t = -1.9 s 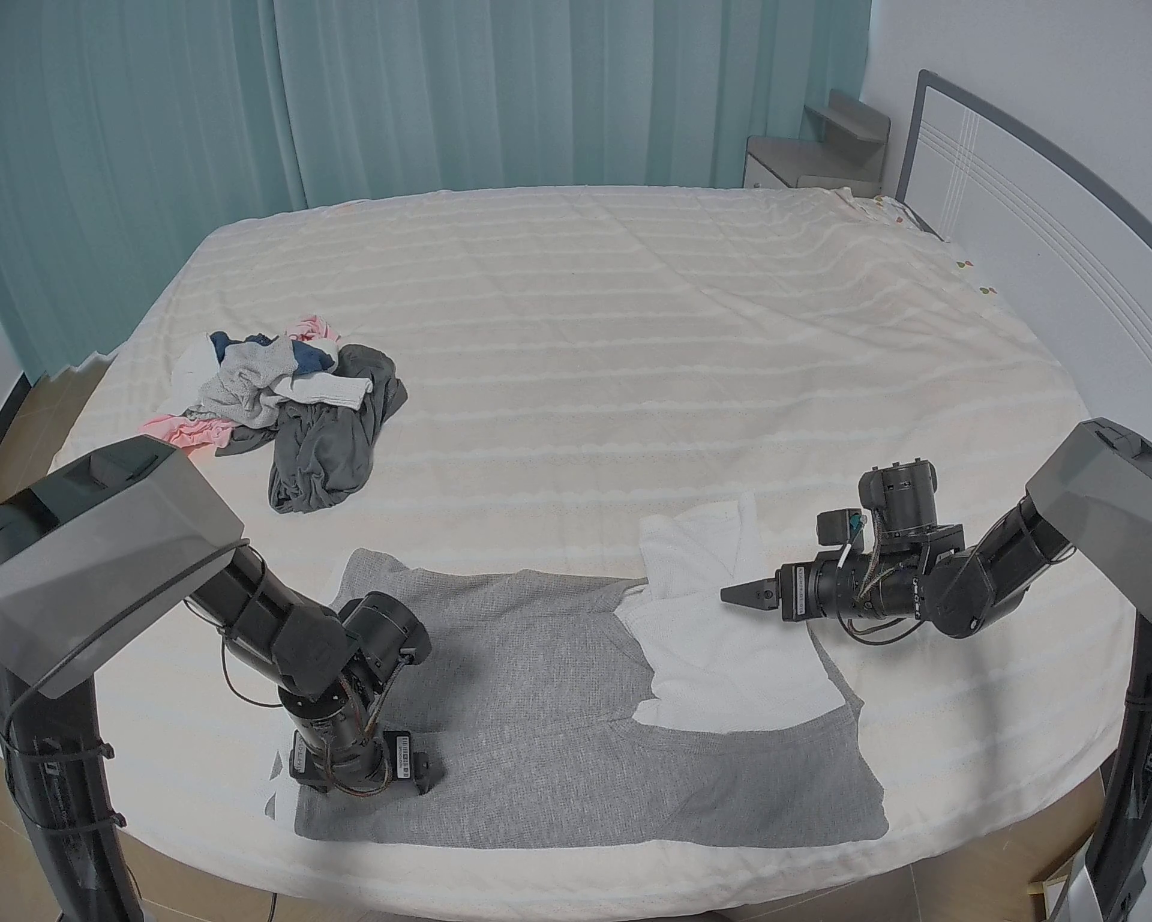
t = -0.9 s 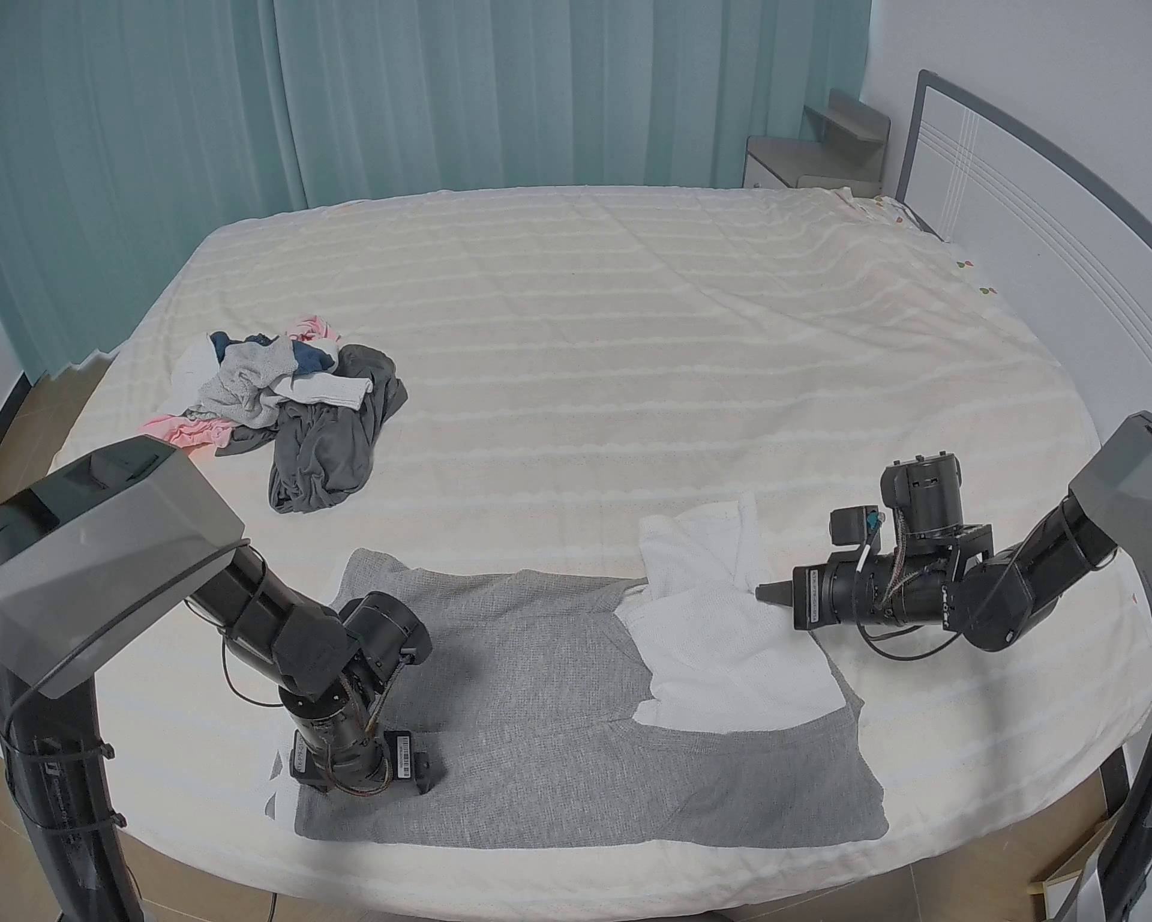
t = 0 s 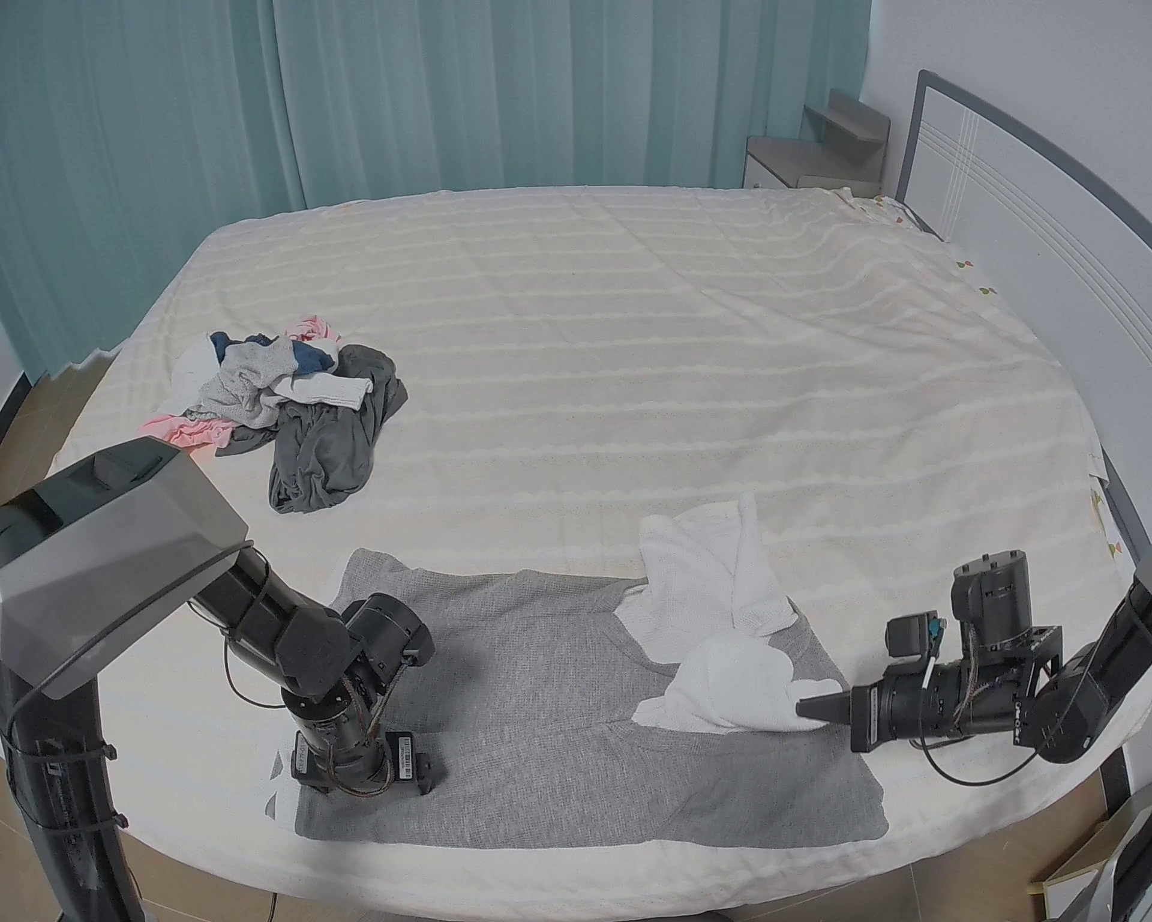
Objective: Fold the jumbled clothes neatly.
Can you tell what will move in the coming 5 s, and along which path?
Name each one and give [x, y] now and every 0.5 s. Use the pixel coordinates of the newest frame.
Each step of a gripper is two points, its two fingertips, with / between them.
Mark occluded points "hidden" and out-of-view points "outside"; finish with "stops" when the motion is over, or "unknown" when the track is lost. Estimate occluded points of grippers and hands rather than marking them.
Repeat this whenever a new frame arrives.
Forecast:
robot's right gripper: [798, 709]/[800, 708] [810, 785]/[813, 784] [806, 815]/[812, 812] [778, 811]/[837, 780] [822, 758]/[880, 733] [764, 732]/[824, 714] [726, 734]/[776, 723] [733, 724]/[736, 723] [700, 815]/[703, 812] [698, 857]/[702, 854] [684, 885]/[747, 831]

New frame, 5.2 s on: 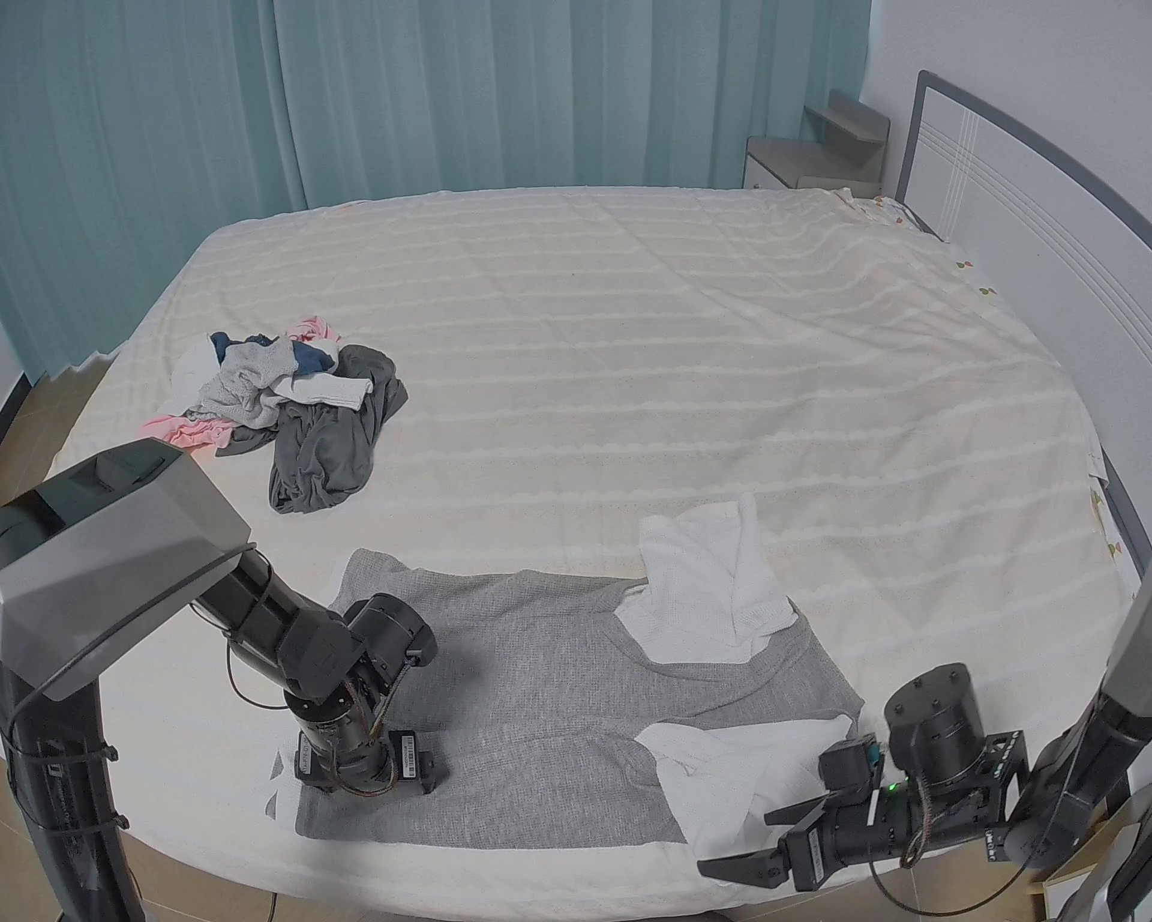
robot's right gripper: [701, 854]/[768, 809] [706, 743]/[775, 723] [680, 769]/[751, 746] [673, 812]/[744, 778] [660, 872]/[733, 836] [683, 781]/[755, 761] [699, 812]/[770, 783] [695, 892]/[764, 847] [699, 888]/[767, 845] [787, 811]/[852, 788] [782, 789]/[844, 777]

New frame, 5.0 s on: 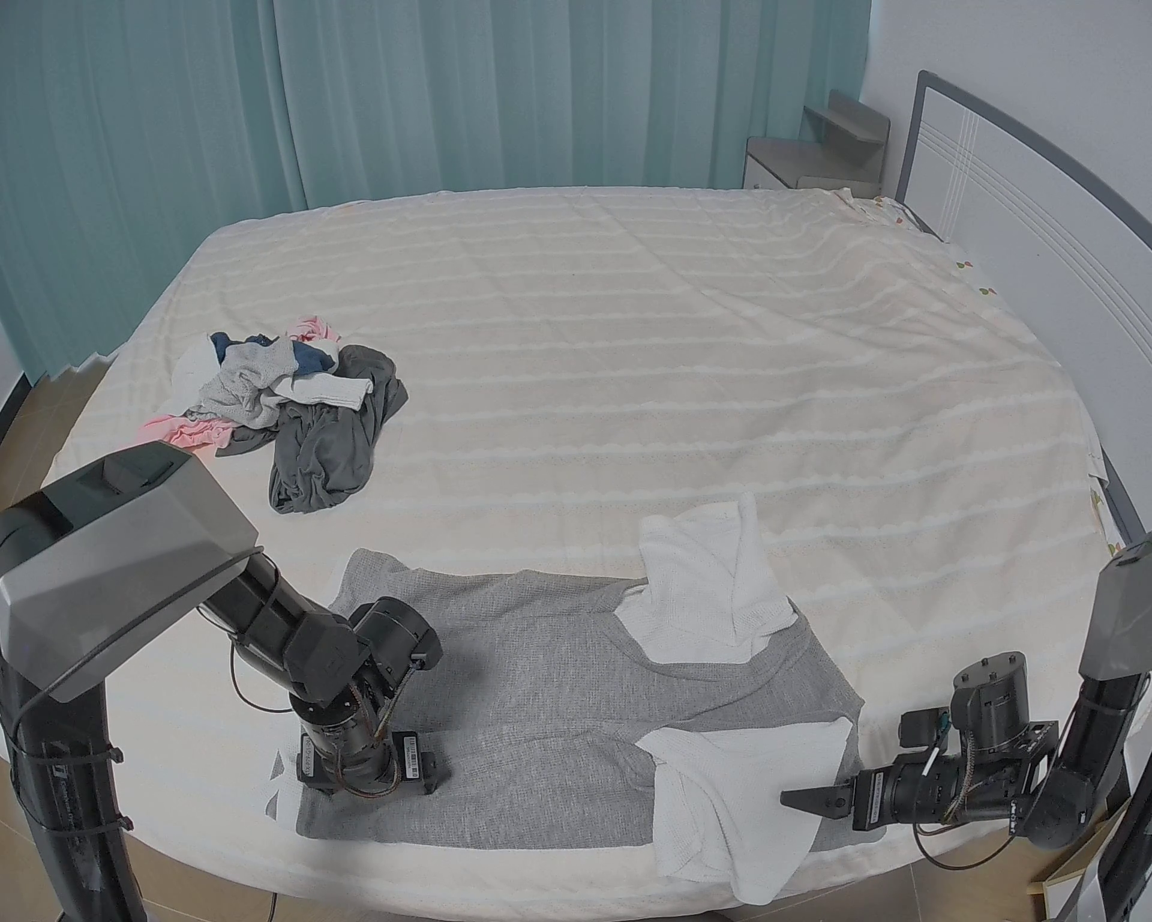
robot's right gripper: [782, 789]/[844, 777] [763, 798]/[825, 788] [769, 770]/[810, 769] [812, 736]/[815, 736] [804, 716]/[808, 716] [806, 720]/[811, 721] [765, 738]/[823, 747] [751, 757]/[810, 765] [779, 765]/[836, 773] [765, 789]/[825, 792] [757, 781]/[815, 785]

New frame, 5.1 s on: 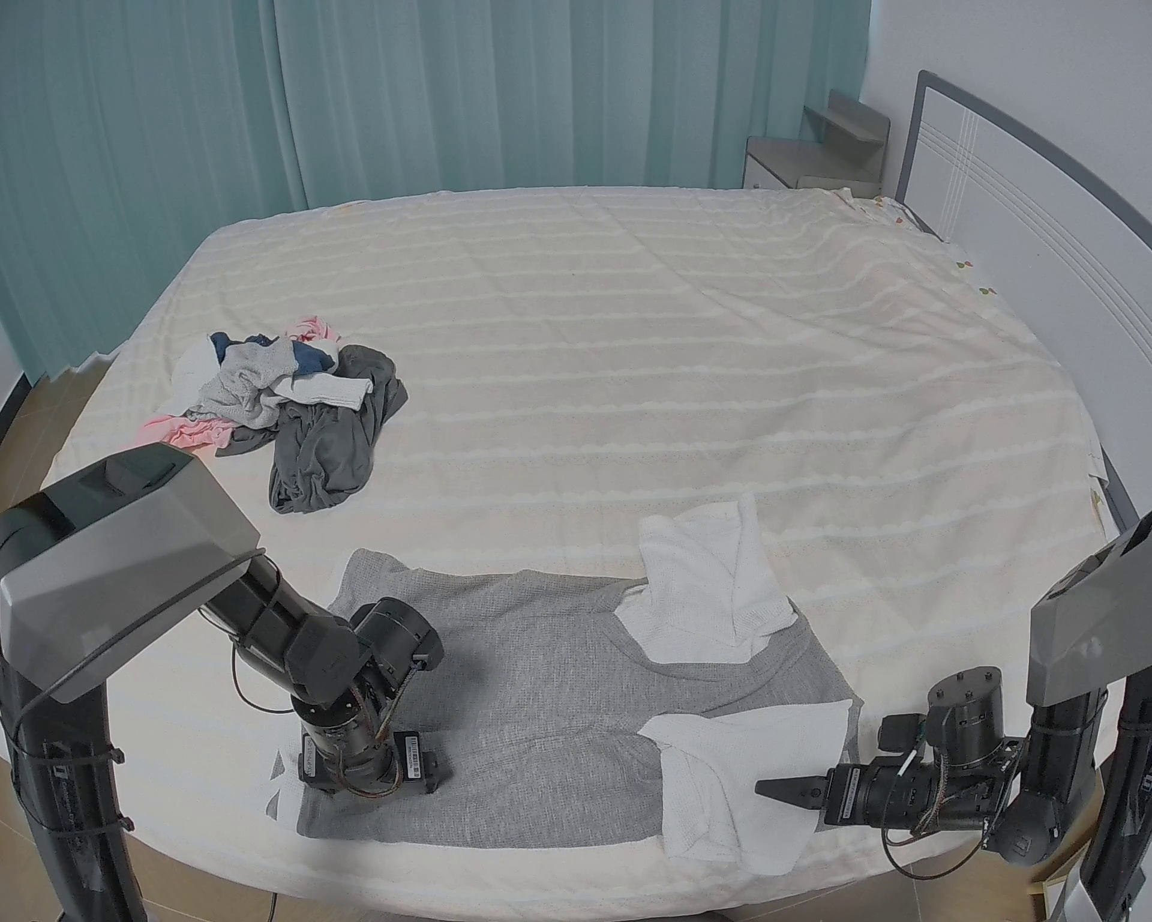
robot's left gripper: [335, 785]/[426, 782] [335, 785]/[426, 782] [335, 785]/[426, 782] [335, 785]/[426, 782] [335, 785]/[426, 782] [334, 785]/[426, 782] [336, 784]/[427, 779] [304, 757]/[398, 745] [237, 638]/[321, 610] [282, 581]/[353, 562] [305, 580]/[369, 566]
robot's right gripper: [761, 780]/[819, 784] [763, 775]/[821, 780] [789, 774]/[793, 774] [813, 751]/[816, 751] [819, 741]/[821, 741] [826, 742]/[828, 742] [806, 735]/[842, 746] [820, 720]/[871, 738] [829, 678]/[878, 700] [831, 657]/[881, 683] [831, 640]/[881, 666]

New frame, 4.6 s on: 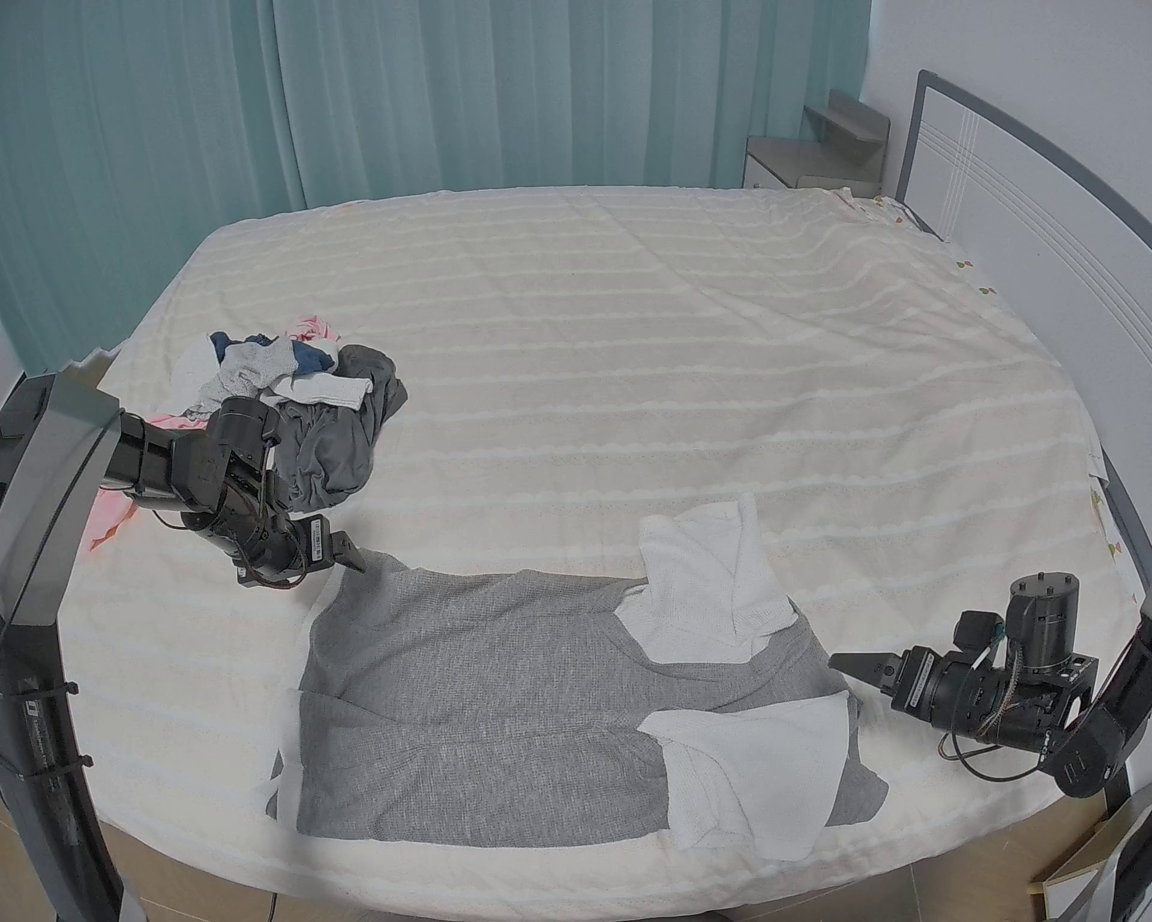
gray T-shirt with white sleeves: [583, 697] [583, 697] [583, 697] [575, 694] [567, 691] stops
robot's left gripper: [286, 579]/[354, 561] [307, 579]/[371, 565] [321, 586]/[384, 573] [352, 575]/[356, 574] [295, 550]/[299, 548] [276, 543]/[280, 541] [284, 549]/[288, 547] stops
robot's right gripper: [833, 650]/[882, 677] [832, 636]/[882, 662] [832, 635]/[882, 661] [818, 607]/[871, 639] [772, 555]/[830, 584] [719, 545]/[779, 566] [699, 553]/[772, 549] [708, 571]/[780, 550] [766, 529]/[836, 516] [727, 553]/[802, 541] [692, 617]/[765, 591]

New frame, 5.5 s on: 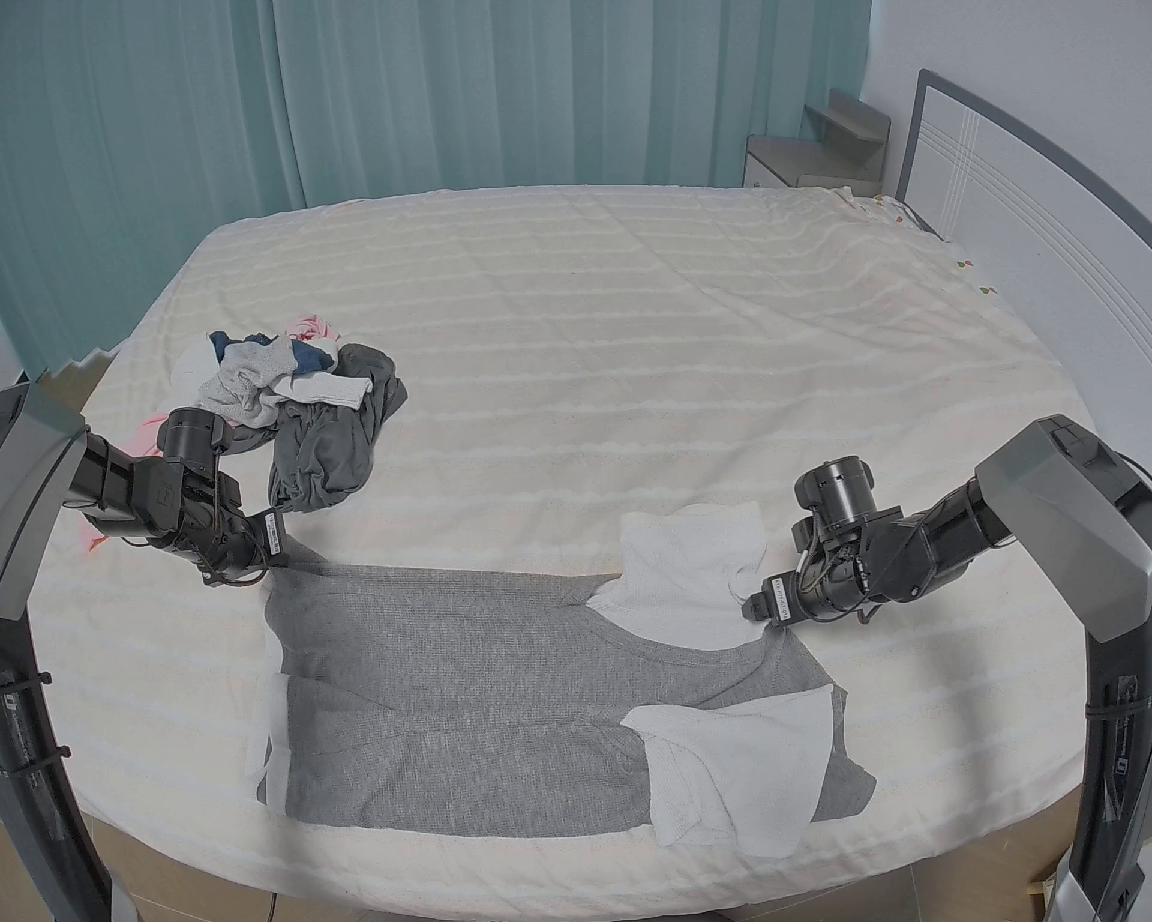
gray T-shirt with white sleeves: [562, 690] [563, 693] [558, 693] [556, 693] [556, 691] [556, 691] [555, 681] [554, 670] stops
robot's left gripper: [273, 558]/[277, 557] [266, 575]/[270, 574] [251, 580]/[255, 578] [251, 579]/[255, 577] [253, 568]/[256, 566] [253, 566]/[257, 564] [249, 560]/[253, 558] [245, 535]/[248, 533] [244, 528]/[248, 526] [244, 542]/[248, 541] [235, 561]/[239, 560]
robot's right gripper: [752, 604]/[824, 584] [778, 589]/[851, 584] [785, 560]/[856, 570] [748, 526]/[807, 564] [698, 522]/[754, 565] [700, 538]/[717, 551] [710, 501]/[713, 503] [714, 448]/[717, 450] [719, 424]/[721, 427] [725, 455]/[727, 458] [753, 484]/[755, 487]

